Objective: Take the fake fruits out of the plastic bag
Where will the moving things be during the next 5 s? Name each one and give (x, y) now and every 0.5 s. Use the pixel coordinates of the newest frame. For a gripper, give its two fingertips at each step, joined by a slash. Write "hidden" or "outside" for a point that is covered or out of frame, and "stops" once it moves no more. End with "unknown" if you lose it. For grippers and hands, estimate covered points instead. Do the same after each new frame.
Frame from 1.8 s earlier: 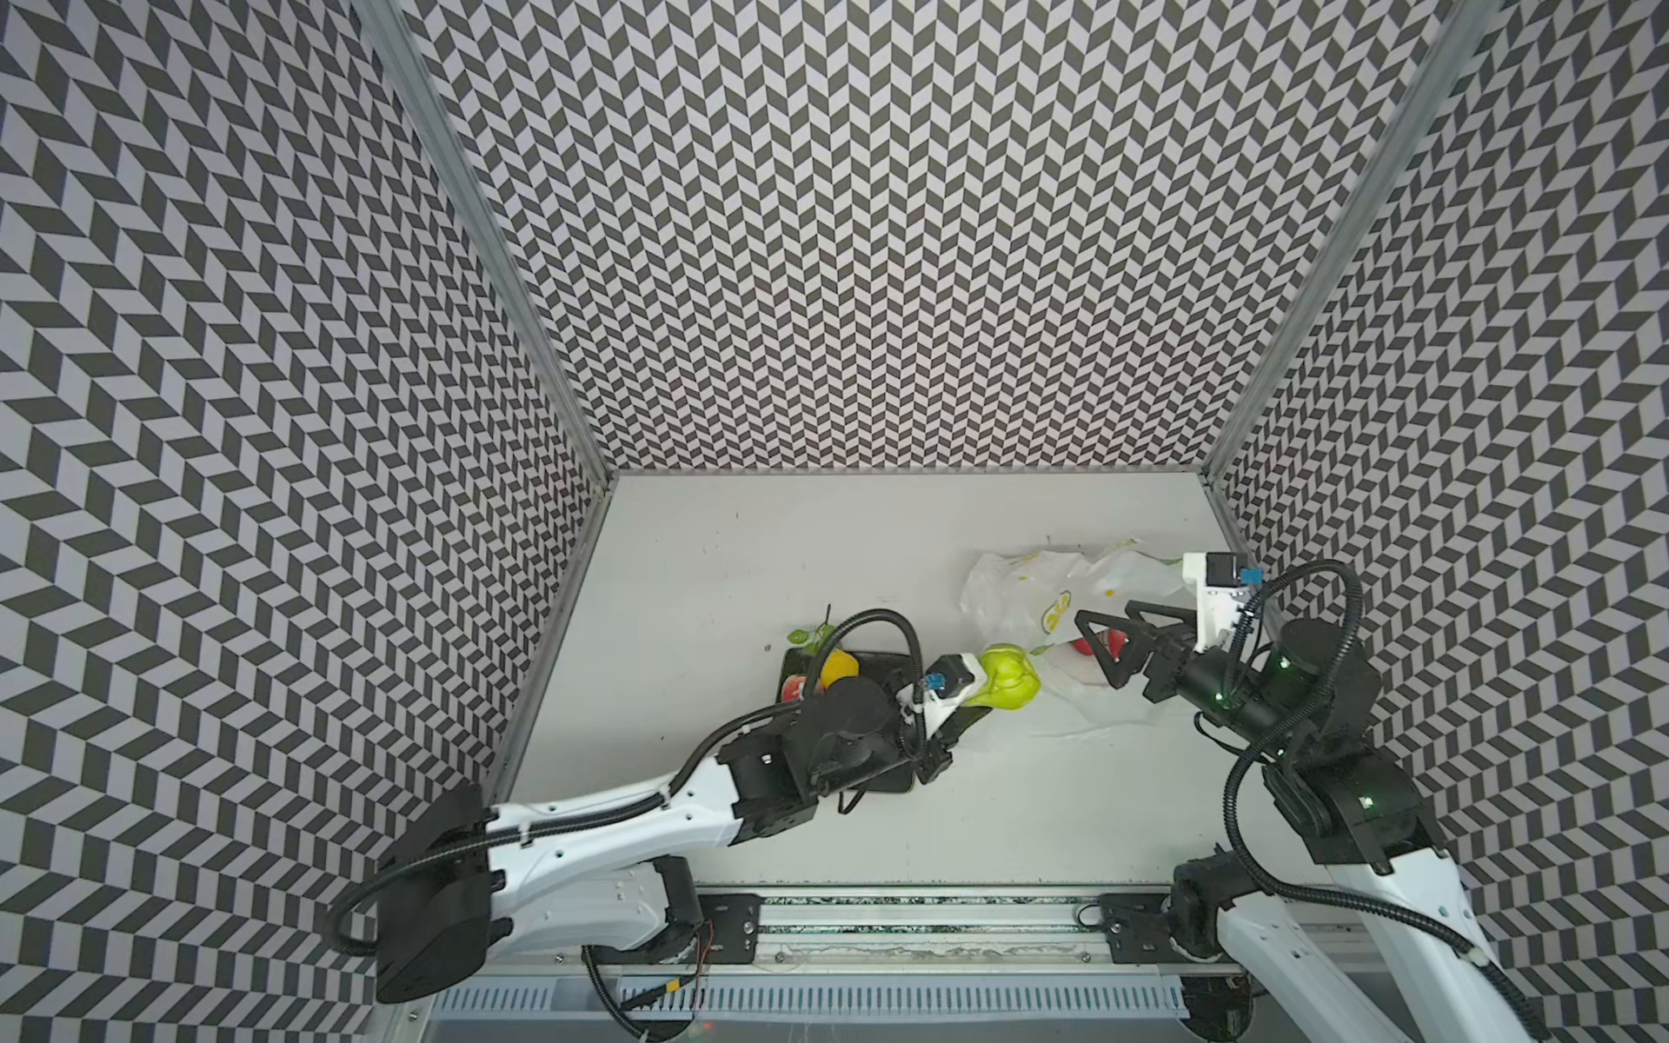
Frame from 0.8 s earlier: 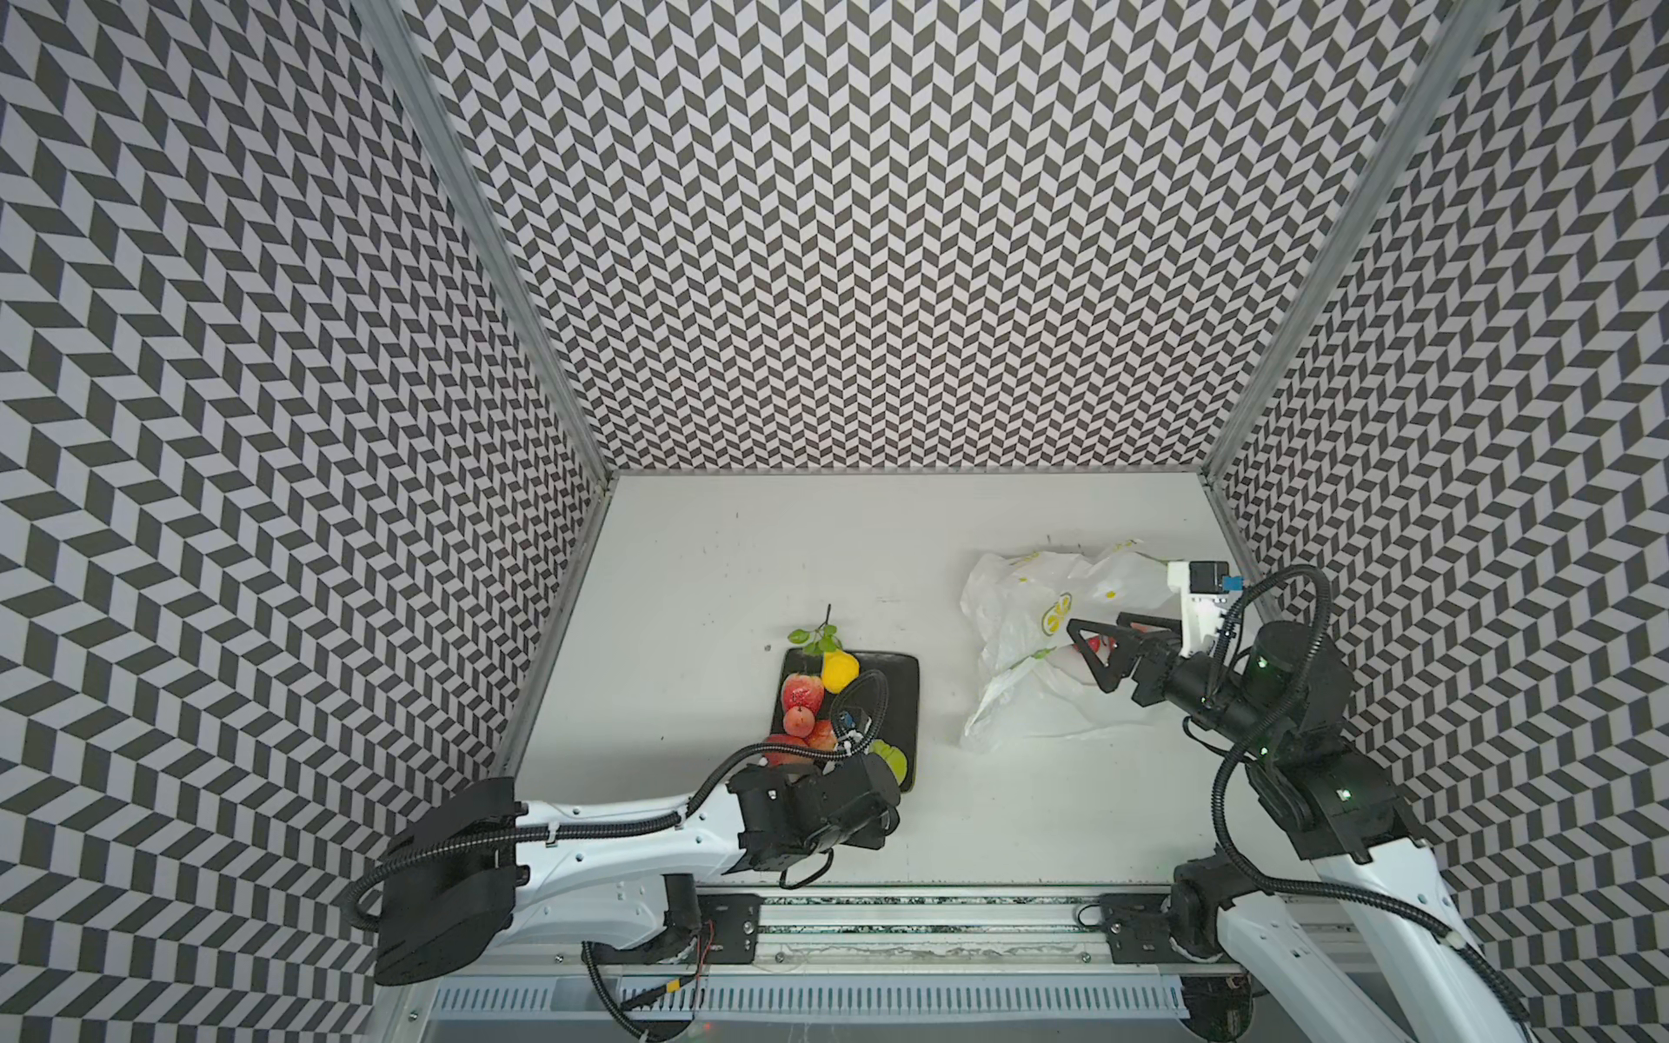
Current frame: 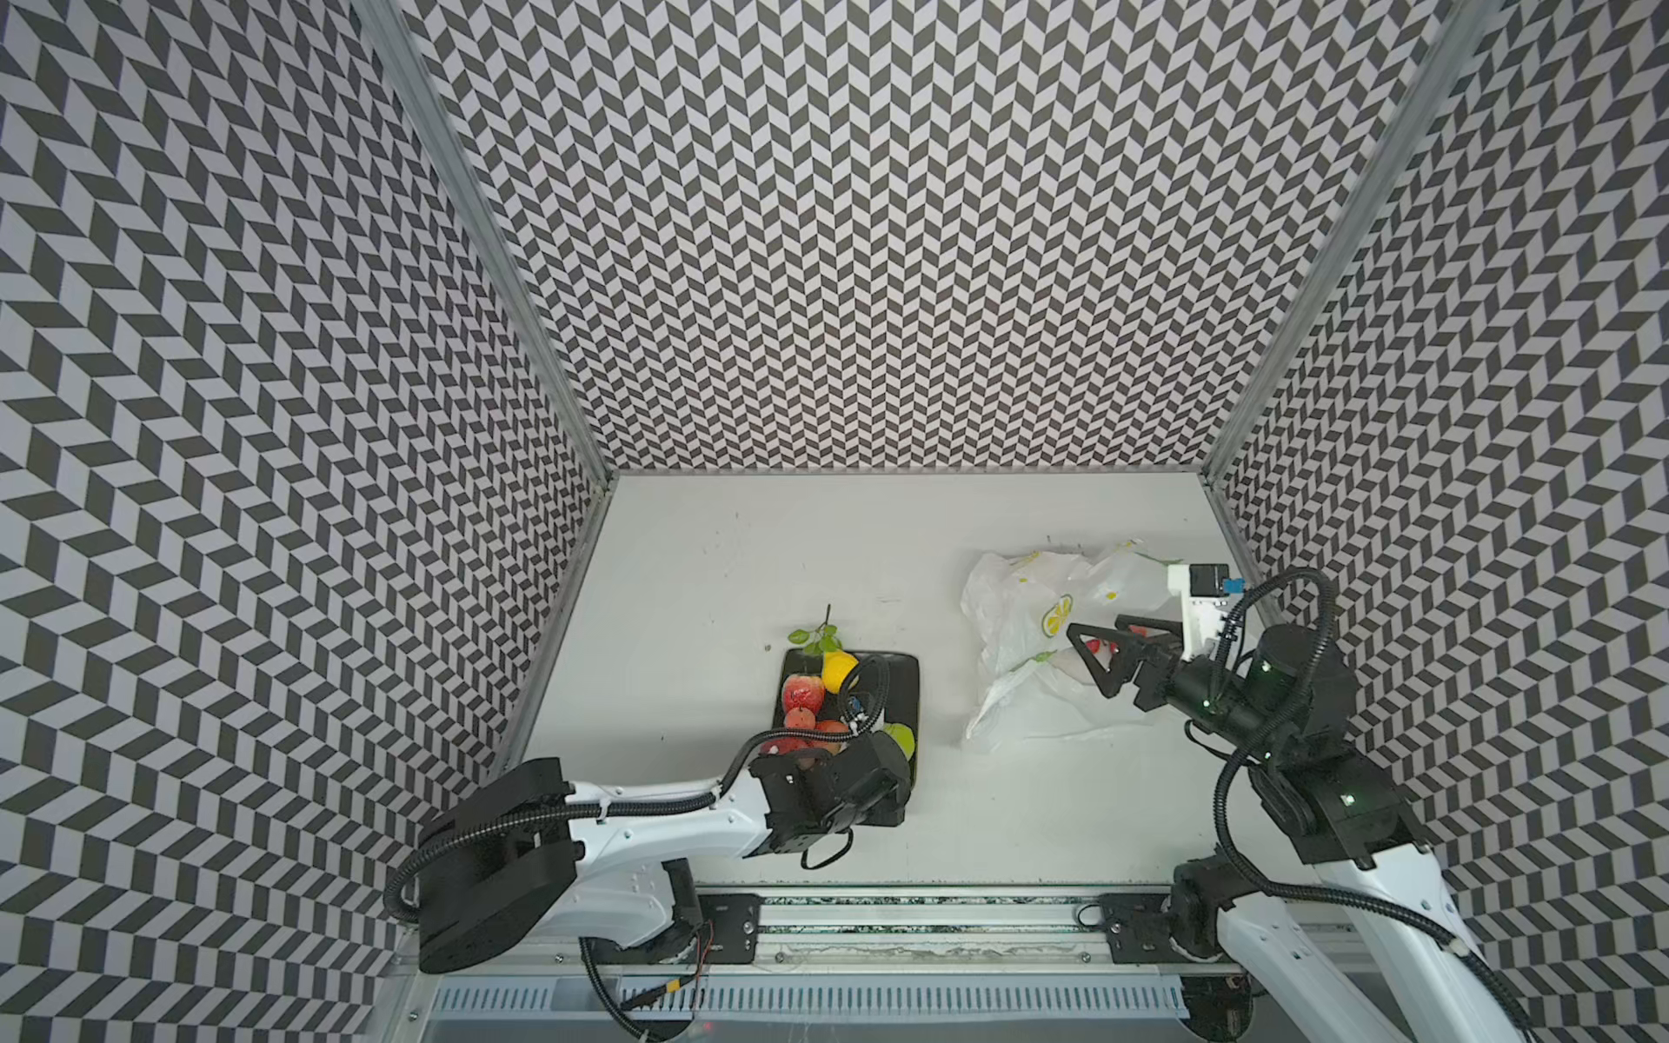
white plastic bag: (1077, 639) (1077, 639) (1077, 639) (1085, 639) (1095, 642) (1120, 644) (1134, 644) (1118, 644) (1105, 643) stops
left gripper: (881, 751)/(910, 767) (876, 761)/(905, 780) (894, 741)/(944, 754) (994, 675)/(1033, 691) (1031, 660)/(1046, 674) (1026, 651)/(1032, 659) (1042, 653)/(1047, 659) (1038, 672)/(1043, 679) (1035, 685)/(1040, 692) (1028, 677)/(1034, 685) (1017, 667)/(1022, 675)
right gripper: (1067, 626)/(1116, 618) (1067, 626)/(1116, 618) (1075, 639)/(1116, 639) (1111, 647)/(1142, 647) (1091, 656)/(1125, 652) (1076, 650)/(1108, 638) (1080, 644)/(1106, 625) (1070, 644)/(1094, 621) (1061, 641)/(1085, 614) stops

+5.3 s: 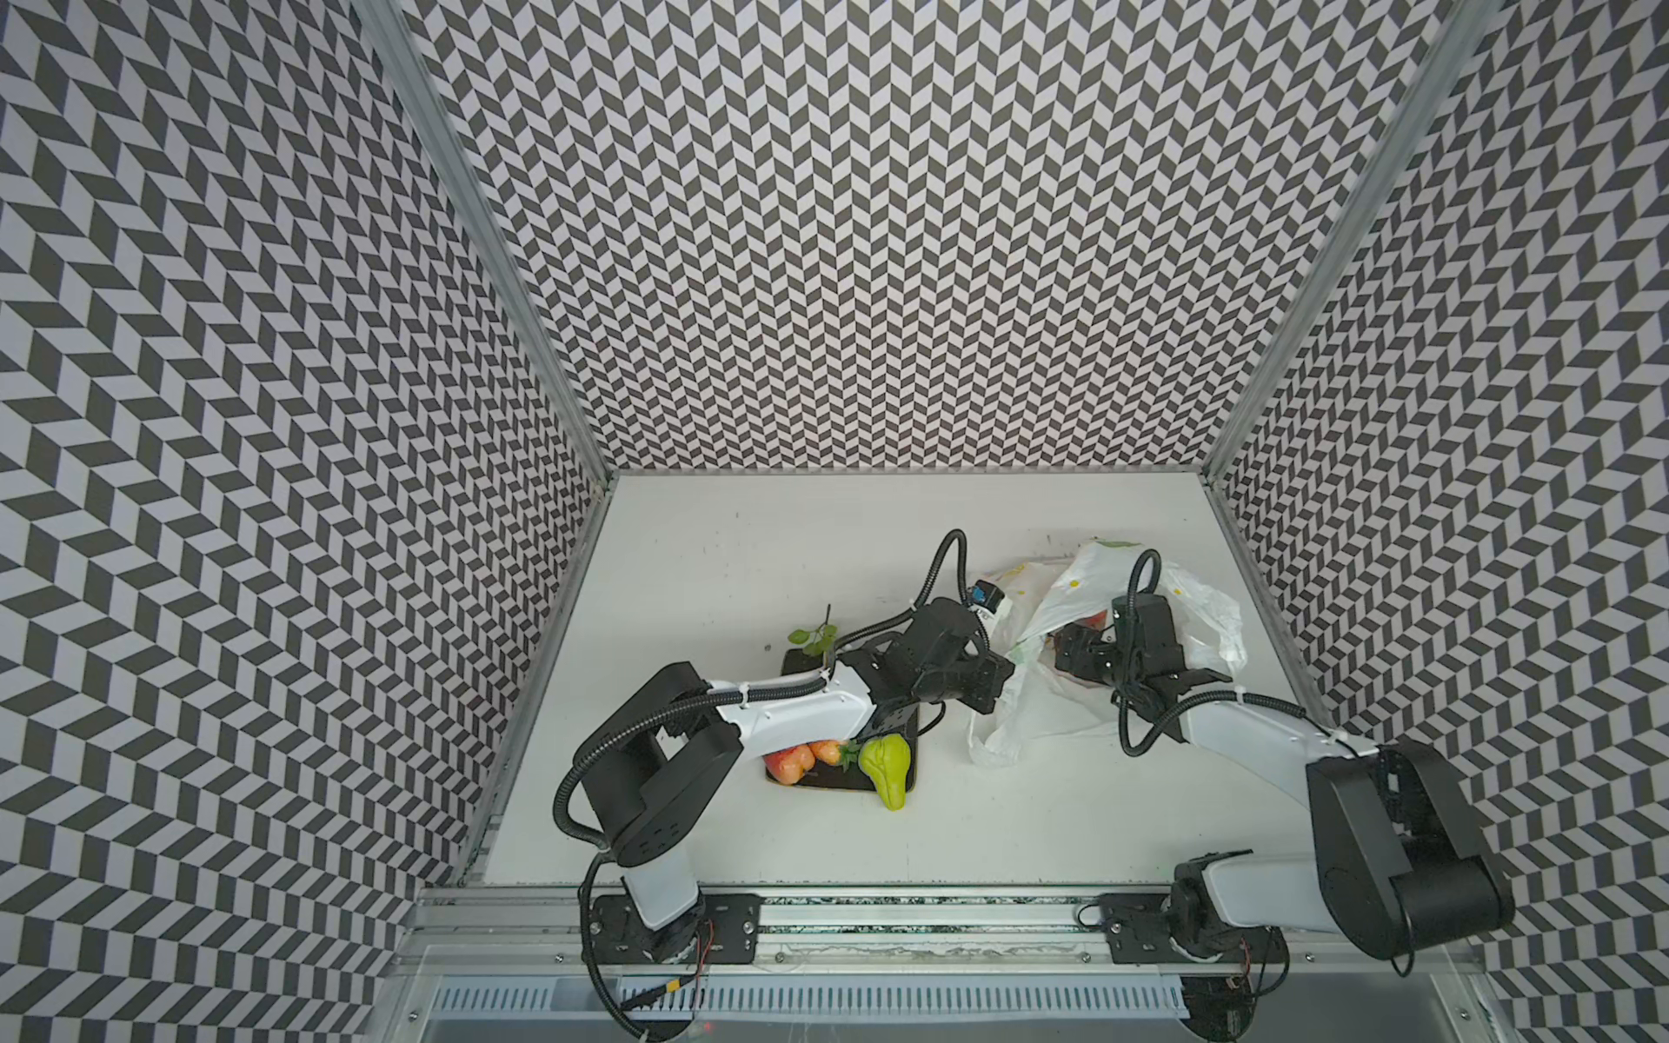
white plastic bag: (1101, 641) (1093, 635) (1085, 628) (1089, 626) (1100, 622) (1108, 617) (1098, 612) (1090, 611) stops
red strawberry: (1077, 652) (1073, 649) (1069, 647) (1071, 647) (1072, 652) (1072, 660) (1070, 663) (1078, 650) (1099, 629) (1079, 615) (981, 634)
red-orange fruit: (1090, 621) (1078, 614) (1067, 608) (1071, 608) (1072, 600) (1072, 591) (1073, 588) (1076, 589) (1074, 591) (1069, 595) hidden
left gripper: (1009, 662)/(1014, 670) (1008, 653)/(1012, 661) (1007, 644)/(1009, 652) (1007, 642)/(1009, 650) (1021, 628)/(1025, 636) (1033, 615)/(1039, 623) (1025, 612)/(1030, 620) (1023, 612)/(1026, 620) (1018, 608)/(1032, 616) (965, 591)/(1003, 600) (841, 590)/(889, 592)
right gripper: (1053, 644)/(1077, 623) (1048, 644)/(1070, 621) (1043, 644)/(1064, 618) (1047, 646)/(1066, 620) (1051, 649)/(1069, 628) (1053, 654)/(1071, 638) (1046, 653)/(1070, 642) (1048, 638)/(1085, 633) (1070, 616)/(1111, 609) (1051, 598)/(1091, 589) (954, 624)/(990, 611)

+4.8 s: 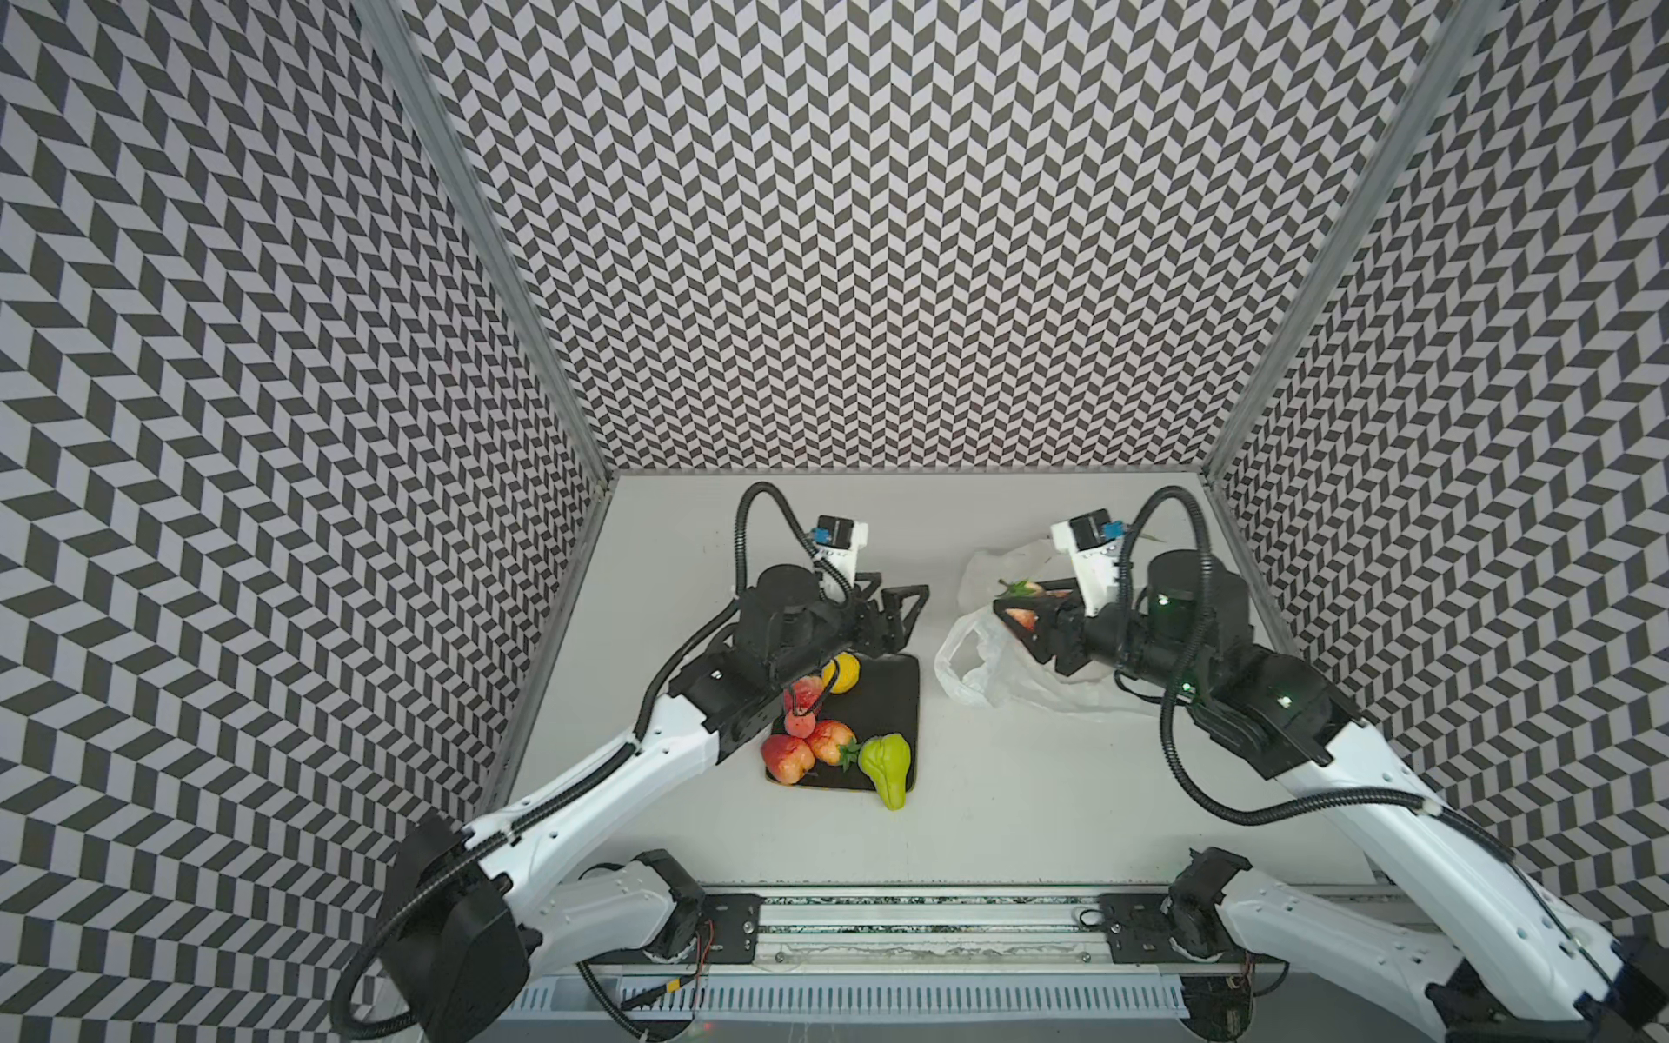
white plastic bag: (1069, 621) (1106, 610) (1095, 610) (1090, 608) (1090, 608) (1092, 608) (1110, 610) (1114, 615) stops
red strawberry: (1025, 618) (892, 665) (886, 670) (884, 670) (881, 673) (881, 675) (879, 673) (879, 673) hidden hidden hidden
left gripper: (881, 584)/(928, 589) (761, 602)/(811, 597) (761, 613)/(808, 605) (762, 615)/(809, 608) (764, 615)/(811, 608) (767, 615)/(814, 610) (791, 612)/(839, 610) (841, 613)/(888, 618) (939, 648)/(980, 659) (995, 650)/(1019, 660) (1011, 658)/(1019, 665)
right gripper: (994, 605)/(1035, 595) (876, 662)/(900, 644) (871, 668)/(892, 649) (863, 667)/(887, 649) (860, 664)/(887, 649) (853, 648)/(893, 639) (889, 601)/(933, 592) (980, 622)/(1016, 595) (1051, 643)/(1080, 637) (1077, 631)/(1108, 625) (1082, 634)/(1110, 610)

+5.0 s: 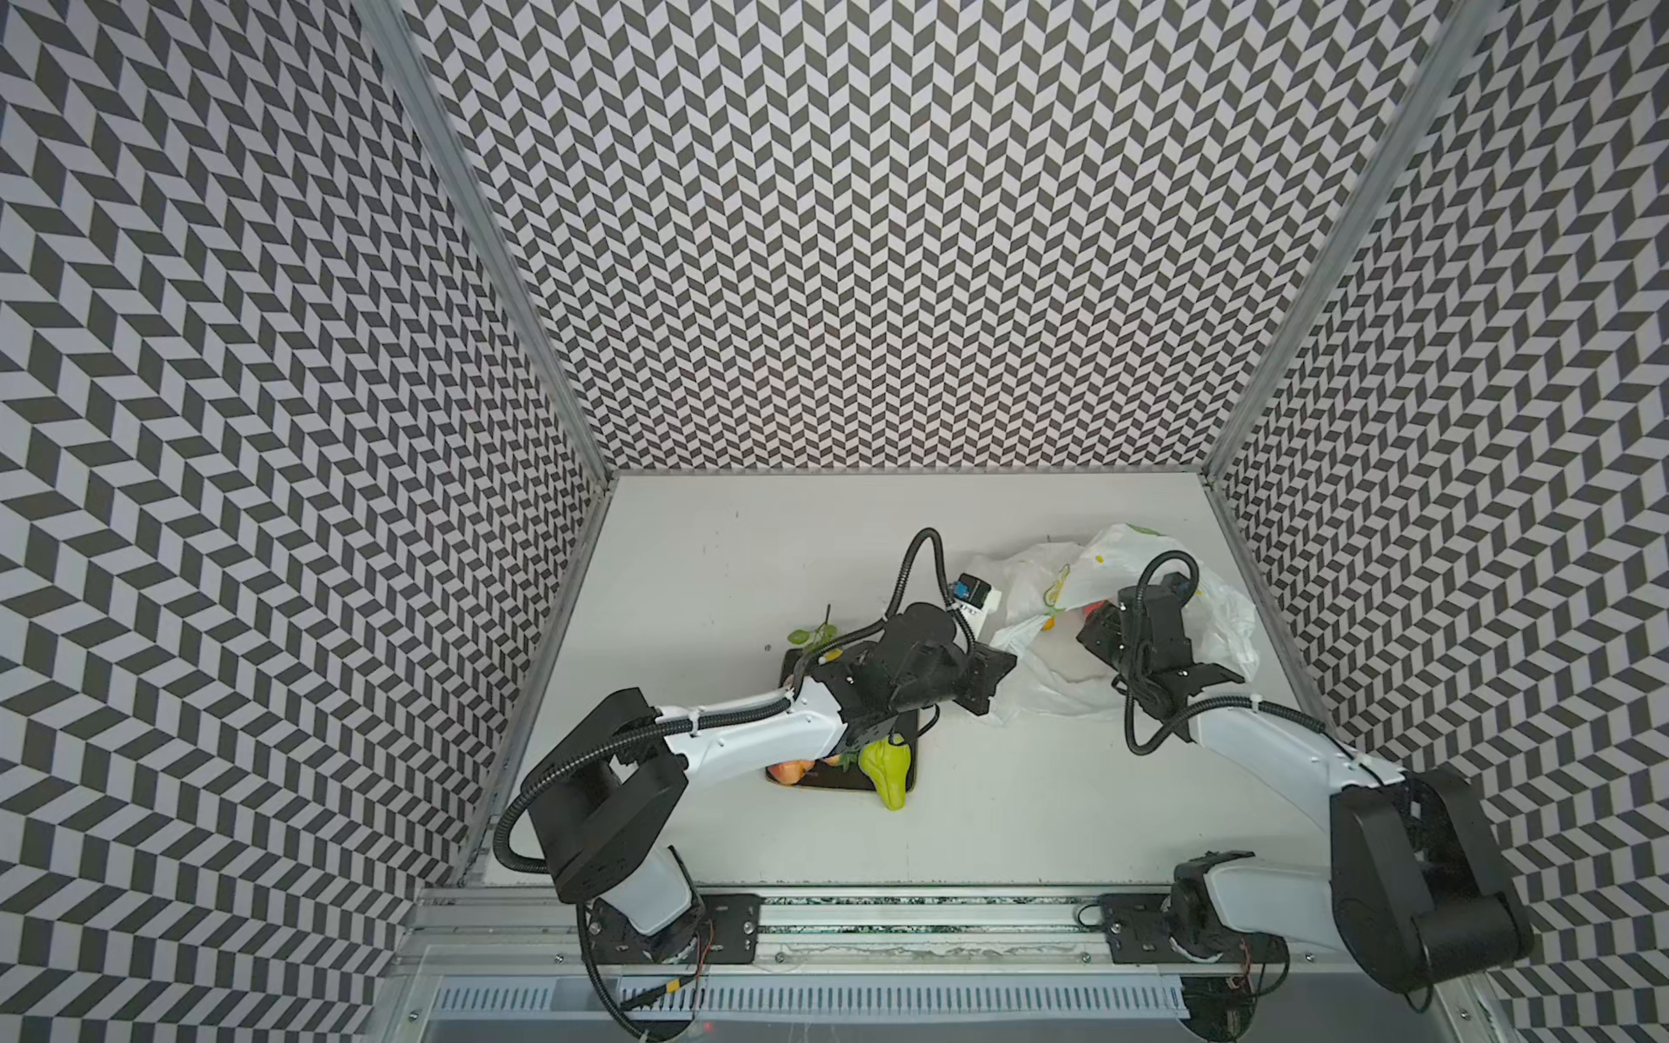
white plastic bag: (1121, 621) (1129, 634) (1133, 646) (1125, 644) (1111, 641) (1115, 635) (1124, 623) (1129, 604) (1126, 593) stops
small yellow pear: (1048, 623) hidden hidden hidden hidden hidden hidden hidden hidden (1064, 584) (1064, 584)
left gripper: (1009, 654)/(1017, 662) (1035, 701)/(1040, 709) (1051, 726)/(1056, 734) (1053, 735)/(1059, 743) (1053, 735)/(1059, 743) (1045, 722)/(1050, 730) (1043, 690)/(1048, 698) (1043, 649)/(1048, 657) (1040, 635)/(1045, 641) (1038, 629)/(1043, 637) (981, 615)/(1011, 629)
right gripper: (1080, 634)/(1108, 610) (1108, 634)/(1134, 610) (1119, 643)/(1142, 615) (1118, 635)/(1139, 610) (1111, 628)/(1132, 605) (1113, 631)/(1136, 611) (1099, 623)/(1131, 607) (1088, 618)/(1122, 607) (1094, 617)/(1128, 613) (1098, 628)/(1134, 625) (1077, 628)/(1114, 626)

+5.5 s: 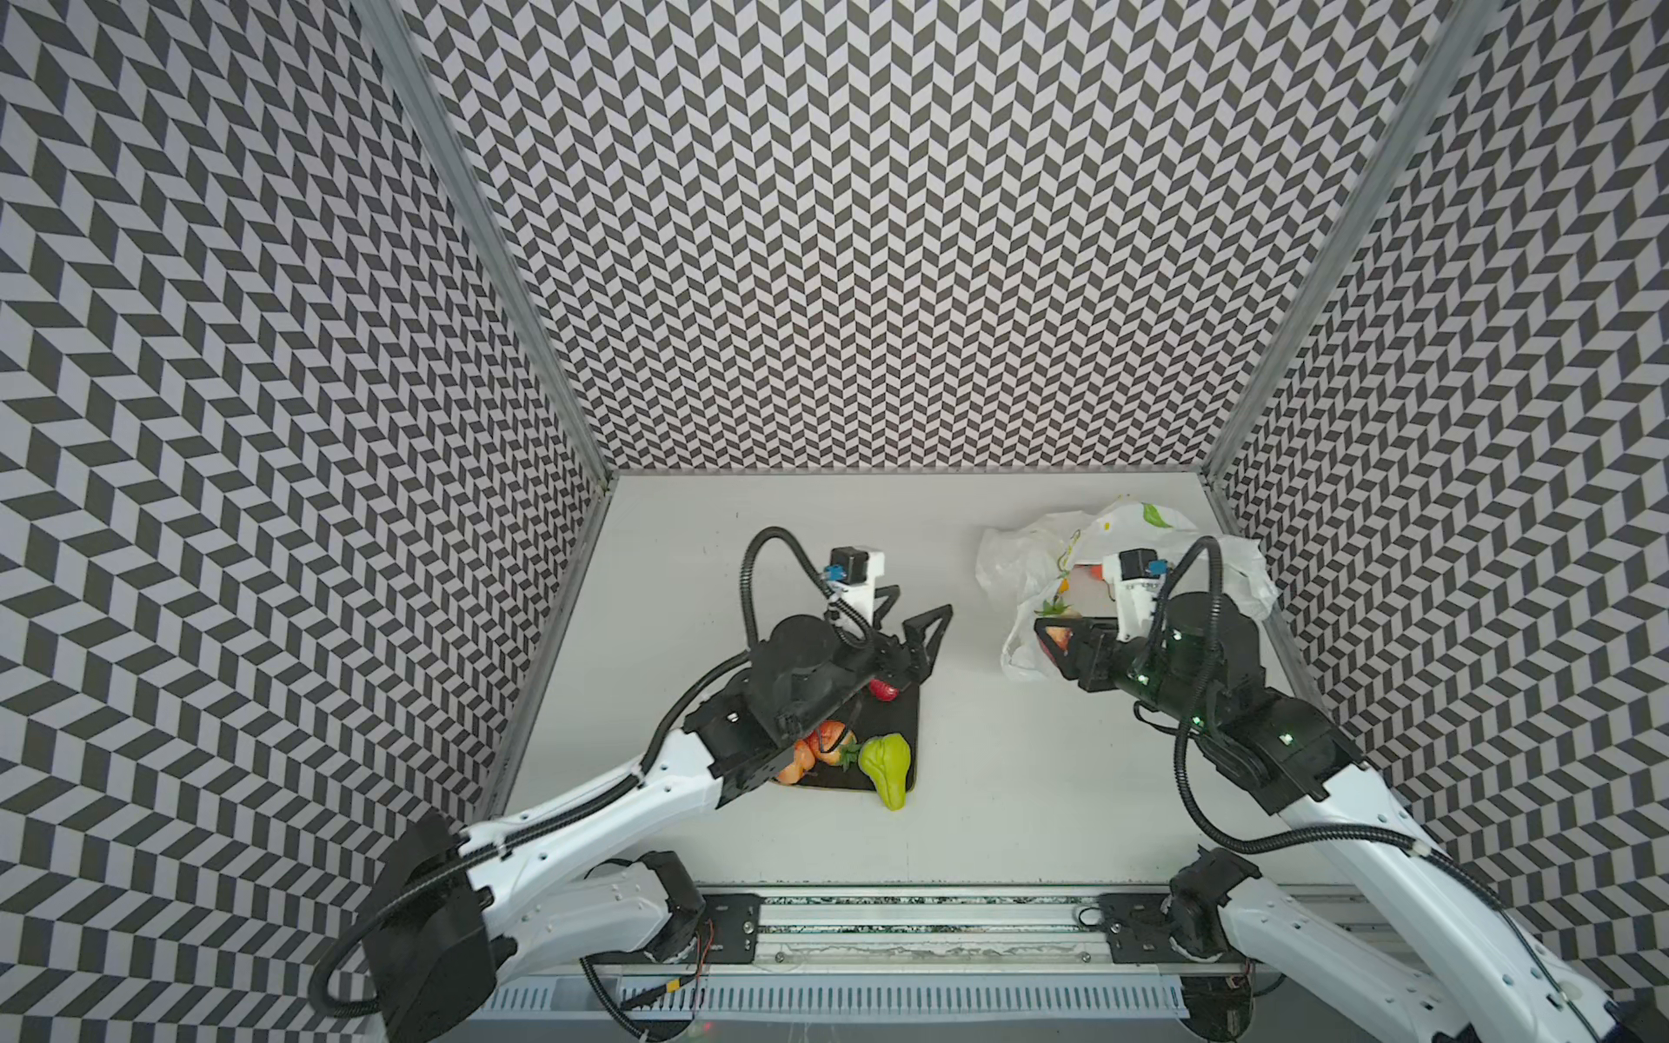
red strawberry: (1061, 636) (946, 649) (883, 679) (861, 684) (864, 692) (869, 704) stops
left gripper: (897, 589)/(952, 610) (792, 599)/(842, 598) (771, 610)/(820, 605) (764, 610)/(814, 607) (765, 610)/(815, 605) (770, 606)/(821, 603) (790, 602)/(842, 605) (903, 615)/(950, 617) (1020, 613)/(1050, 616) (1048, 589)/(1061, 596) (1101, 583)/(1110, 591)
right gripper: (1035, 623)/(1075, 623) (918, 652)/(956, 634) (865, 689)/(892, 668) (843, 695)/(874, 674) (844, 702)/(876, 681) (839, 703)/(878, 682) (895, 665)/(936, 637) (1029, 613)/(1061, 601) (1094, 599)/(1120, 601) (1085, 612)/(1112, 604) (1097, 662)/(1123, 639)

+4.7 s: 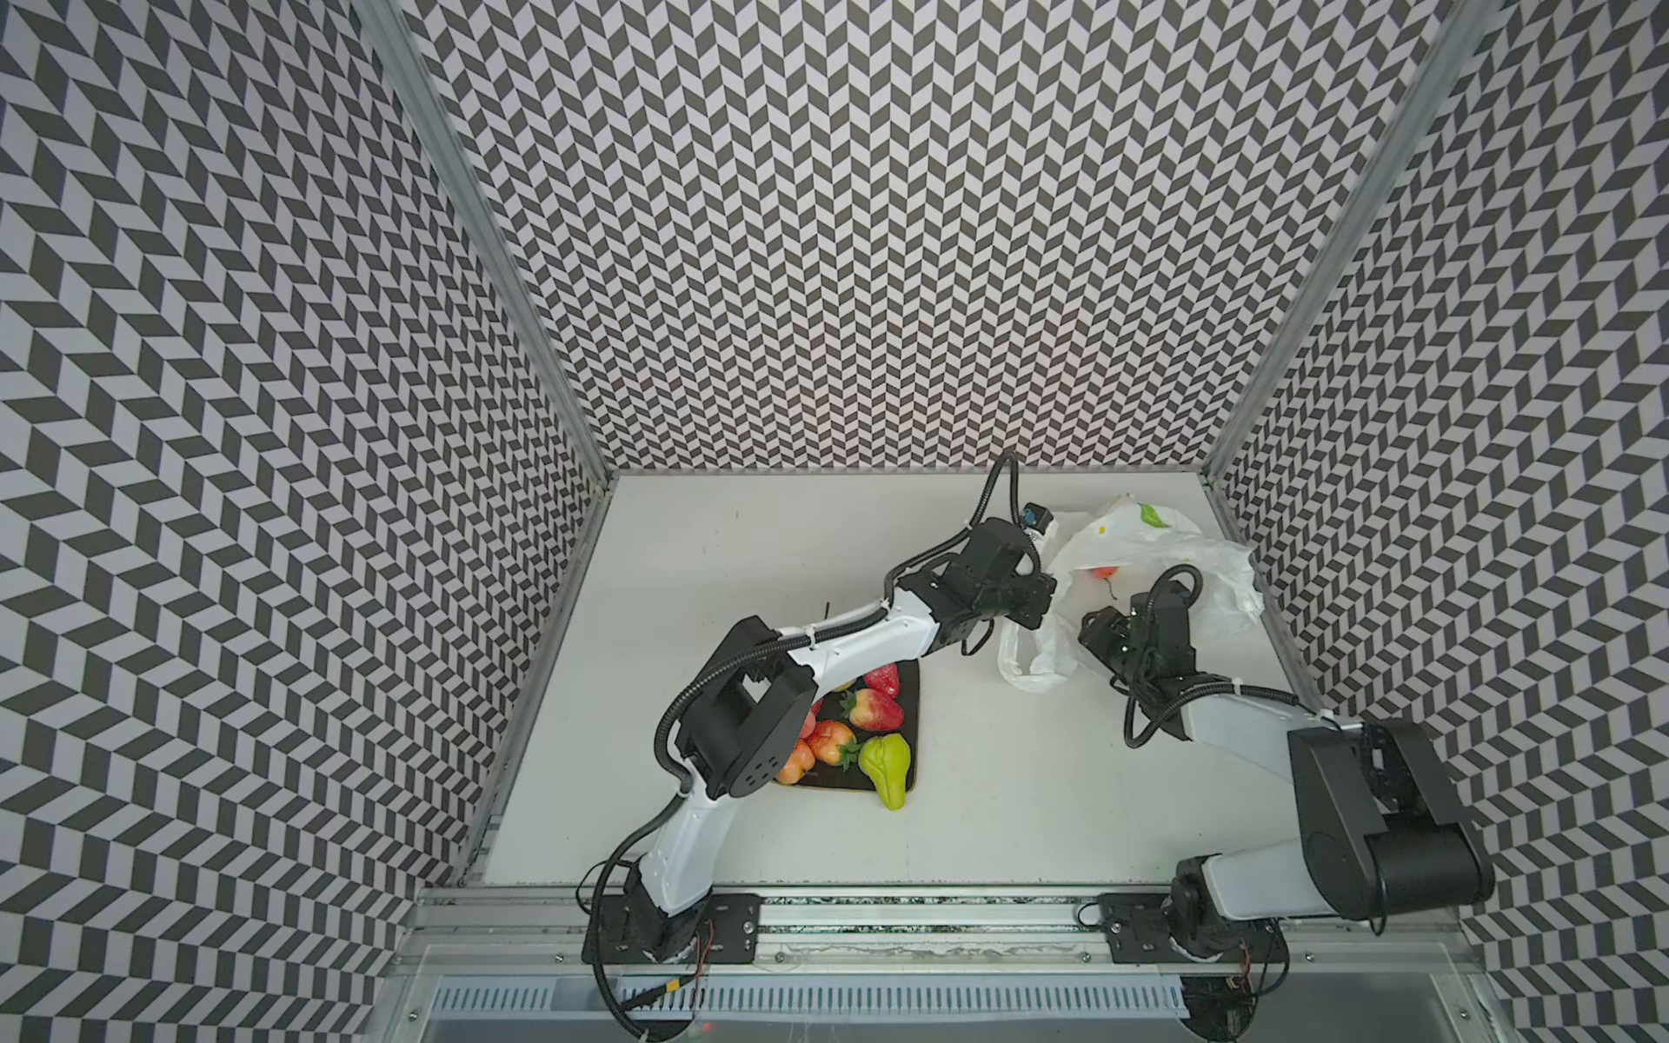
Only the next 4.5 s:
white plastic bag: (1127, 592) (1173, 621) (1152, 626) (1111, 628) (1113, 626) (1106, 623) (1095, 619) (1081, 614) (1069, 613) (1061, 613)
red-orange fruit: (1101, 571) hidden (1141, 640) (1123, 620) (1116, 613) hidden hidden hidden hidden hidden
left gripper: (1048, 579)/(1056, 587) (1147, 587)/(1158, 595) (1118, 613)/(1125, 621) (1033, 649)/(1039, 656) (1043, 639)/(1049, 647) (1046, 639)/(1051, 647) (1038, 634)/(1043, 641) (1025, 624)/(1030, 632) stops
right gripper: (1082, 623)/(1111, 610) (1111, 696)/(1134, 665) (1100, 679)/(1129, 650) (1088, 651)/(1118, 625) (1066, 638)/(1103, 617) (1064, 632)/(1095, 609) (1056, 634)/(1080, 609) (1039, 640)/(1056, 614) (1026, 641)/(1043, 615) (1025, 639)/(1042, 611)

